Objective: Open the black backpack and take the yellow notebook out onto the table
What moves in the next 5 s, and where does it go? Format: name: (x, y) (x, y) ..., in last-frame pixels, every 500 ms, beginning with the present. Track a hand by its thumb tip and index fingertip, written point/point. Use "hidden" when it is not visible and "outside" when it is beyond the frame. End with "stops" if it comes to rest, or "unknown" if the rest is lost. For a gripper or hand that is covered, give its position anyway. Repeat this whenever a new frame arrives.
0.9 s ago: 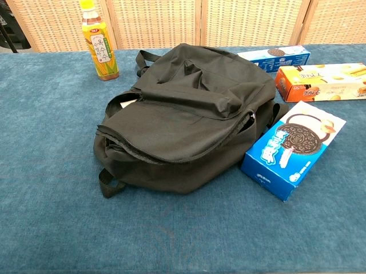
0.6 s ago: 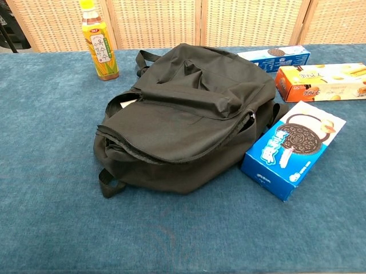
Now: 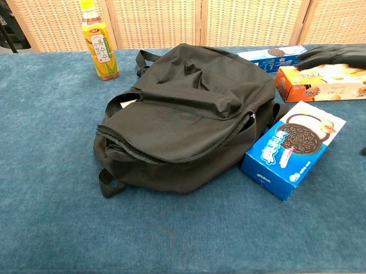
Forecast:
black backpack: (184, 118) (184, 118) (184, 118) (184, 118) (185, 112) (186, 99) (188, 100) (189, 101) (190, 103) (192, 106) (195, 106)
yellow notebook: (173, 110) (173, 110) (173, 110) (173, 110) (173, 110) (174, 110) (175, 110) (175, 110) (175, 110) (178, 110) (184, 109)
left hand: outside outside outside outside outside (0, 80)/(29, 14) (69, 106)/(107, 49) (124, 126)/(162, 79) (136, 128)/(175, 96) (149, 129)/(188, 108) (162, 127)/(198, 110)
right hand: (361, 152)/(296, 68) (274, 186)/(208, 117) (230, 168)/(196, 135) (217, 107)/(205, 97) (220, 77)/(210, 56) (236, 53)/(230, 42) (244, 51)/(238, 40) (246, 54)/(240, 43) (248, 53)/(242, 43) (249, 51)/(243, 41) (251, 47)/(244, 36)

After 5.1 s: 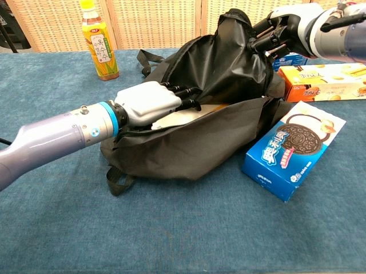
black backpack: (196, 106) (200, 107) (200, 106) (200, 102) (200, 96) (202, 93) (203, 93) (203, 94) (203, 95) (203, 95) (201, 98)
yellow notebook: (185, 108) (187, 107) (186, 103) (185, 99) (182, 93) (146, 75) (79, 49) (39, 51) (49, 75) (74, 92) (74, 92)
left hand: (164, 127)/(200, 111) (173, 126)/(205, 116) (173, 124)/(199, 115) (173, 117)/(194, 108) (164, 93)/(180, 84) (116, 40)/(129, 34) (71, 0)/(86, 0) outside (21, 48)/(20, 0) (19, 26)/(0, 0) outside
right hand: (252, 46)/(245, 35) (253, 46)/(246, 35) (256, 43)/(249, 33) (257, 42)/(251, 32) (262, 38)/(257, 29) (270, 35)/(264, 25) (272, 34)/(268, 25) (272, 38)/(268, 28) (275, 42)/(270, 32) (277, 43)/(272, 33) (250, 73)/(256, 22)

